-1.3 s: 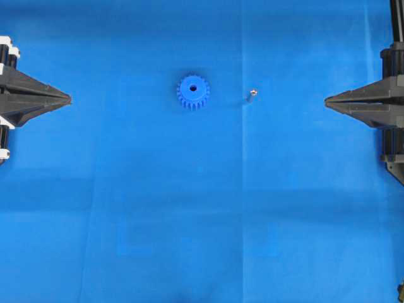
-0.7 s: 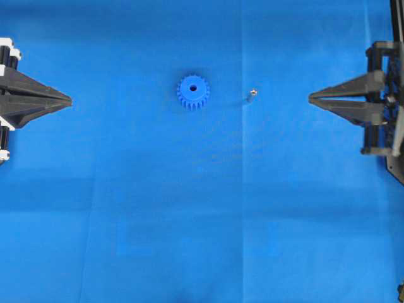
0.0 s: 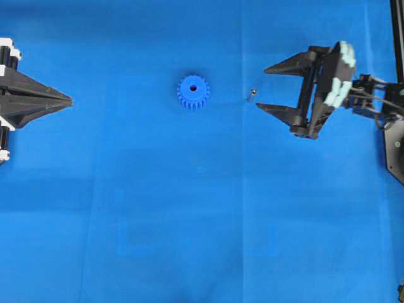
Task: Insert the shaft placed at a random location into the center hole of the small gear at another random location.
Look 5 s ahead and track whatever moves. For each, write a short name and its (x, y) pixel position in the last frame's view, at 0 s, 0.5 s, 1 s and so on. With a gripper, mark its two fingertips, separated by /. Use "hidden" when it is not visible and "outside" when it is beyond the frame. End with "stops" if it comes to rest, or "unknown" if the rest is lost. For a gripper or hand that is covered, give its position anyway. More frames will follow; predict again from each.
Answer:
small metal shaft: (252, 95) (252, 95) (252, 95) (255, 92) (256, 89) (226, 83) (198, 78) (193, 78) (193, 83) stops
robot's right gripper: (259, 105)/(269, 71) (249, 106)/(259, 76) (251, 94)/(252, 90) (251, 96)/(252, 93) (257, 89)/(258, 86) (224, 80)/(225, 76) (190, 74)/(191, 71) (189, 77)/(190, 74) (188, 80)/(189, 77) (189, 82)/(190, 78) (190, 87)/(191, 84)

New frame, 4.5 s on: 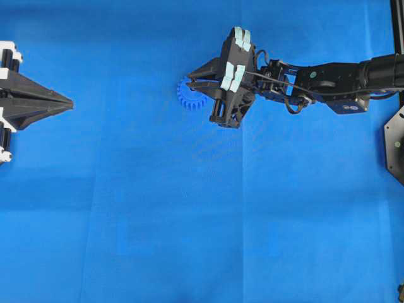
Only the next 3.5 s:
robot's left gripper: (53, 110)/(52, 114) (52, 109)/(52, 113) (53, 110)/(52, 114) (53, 110)/(53, 114) (53, 110)/(53, 114) (53, 110)/(53, 115) (46, 110)/(45, 114) (44, 109)/(44, 114)
robot's right gripper: (189, 82)/(190, 78) (190, 87)/(191, 84) (189, 88)/(190, 85) (187, 98)/(193, 79) (181, 99)/(193, 63) (184, 85)/(197, 46) (206, 93)/(218, 54) (238, 100)/(248, 60)

